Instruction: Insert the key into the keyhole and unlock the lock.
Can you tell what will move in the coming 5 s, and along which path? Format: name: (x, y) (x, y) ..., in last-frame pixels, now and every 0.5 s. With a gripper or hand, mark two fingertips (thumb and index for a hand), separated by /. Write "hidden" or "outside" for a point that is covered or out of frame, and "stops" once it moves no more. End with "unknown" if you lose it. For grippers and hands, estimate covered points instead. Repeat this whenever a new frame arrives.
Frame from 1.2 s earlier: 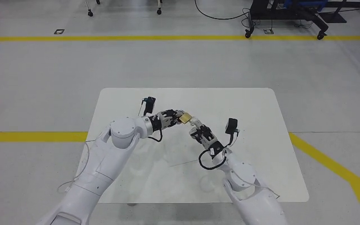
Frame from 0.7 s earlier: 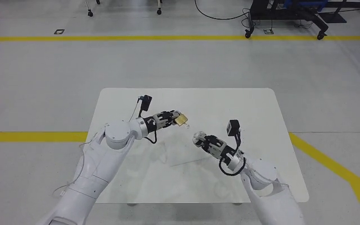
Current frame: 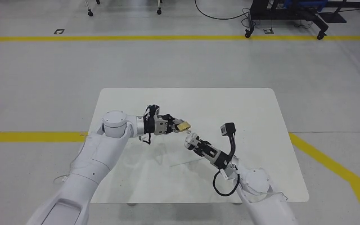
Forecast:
brass padlock: (182, 125) (182, 123) (182, 121) (183, 119) stops
small silver key: (187, 130) (187, 128) (187, 126) (188, 124) (191, 123) stops
hand on the left: (183, 121)/(178, 129) (183, 119)/(178, 126) (183, 117)/(178, 124) (183, 115)/(179, 121) (185, 113)/(181, 118) (184, 112)/(181, 114) stops
hand on the right: (191, 134)/(187, 139) (194, 132)/(190, 138) (197, 129)/(193, 137) (200, 128)/(195, 136) (204, 126)/(195, 140) (207, 119)/(194, 140) (201, 121)/(193, 134) (195, 123)/(192, 130) (193, 126)/(192, 129) (193, 126)/(192, 130) (197, 124)/(193, 132)
robot's left gripper: (184, 123)/(185, 123) (187, 125)/(187, 125) (185, 121)/(185, 120) (184, 116)/(184, 116) (186, 111)/(186, 111) stops
robot's right gripper: (186, 137)/(186, 138) (187, 133)/(187, 133) (190, 132)/(190, 132) (203, 128)/(195, 137) (206, 127)/(193, 142) (208, 116)/(192, 142) (198, 121)/(190, 133) (196, 121)/(190, 131) (191, 127)/(191, 127) (191, 128)/(191, 129) (199, 122)/(192, 133)

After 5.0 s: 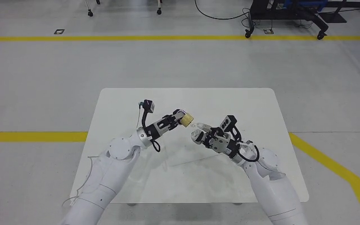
brass padlock: (185, 118) (187, 119) (187, 120) (187, 122) (186, 124) (185, 124) (190, 134) (192, 135) stops
small silver key: (191, 124) (193, 125) (193, 126) (193, 129) (193, 130) (191, 130) (194, 139) (195, 142) stops
hand on the left: (183, 114)/(180, 115) (186, 116)/(182, 115) (185, 116)/(182, 116) (185, 118)/(182, 117) (184, 119)/(181, 117) (183, 120)/(180, 117) (189, 128)/(186, 131) (191, 130)/(187, 136) (181, 119)/(162, 119) (168, 111)/(145, 114) (155, 105)/(133, 113)
hand on the right: (197, 124)/(193, 132) (197, 121)/(194, 127) (195, 125)/(195, 129) (195, 128)/(196, 132) (199, 127)/(198, 134) (210, 119)/(202, 135) (232, 114)/(213, 136) (237, 113)/(216, 137) (237, 113)/(216, 137) (237, 113)/(222, 133) (237, 112)/(230, 127)
robot's left gripper: (185, 113)/(185, 113) (187, 115)/(187, 114) (188, 116)/(188, 115) (188, 116)/(188, 116) (186, 116)/(186, 116) (183, 116)/(183, 116) (188, 128)/(188, 128) (188, 131)/(194, 130) (164, 120)/(186, 119) (138, 113)/(163, 111) (136, 113)/(162, 111)
robot's right gripper: (199, 122)/(192, 133) (198, 119)/(193, 129) (194, 125)/(194, 125) (194, 128)/(193, 128) (195, 130)/(195, 131) (205, 120)/(198, 136) (239, 112)/(214, 138) stops

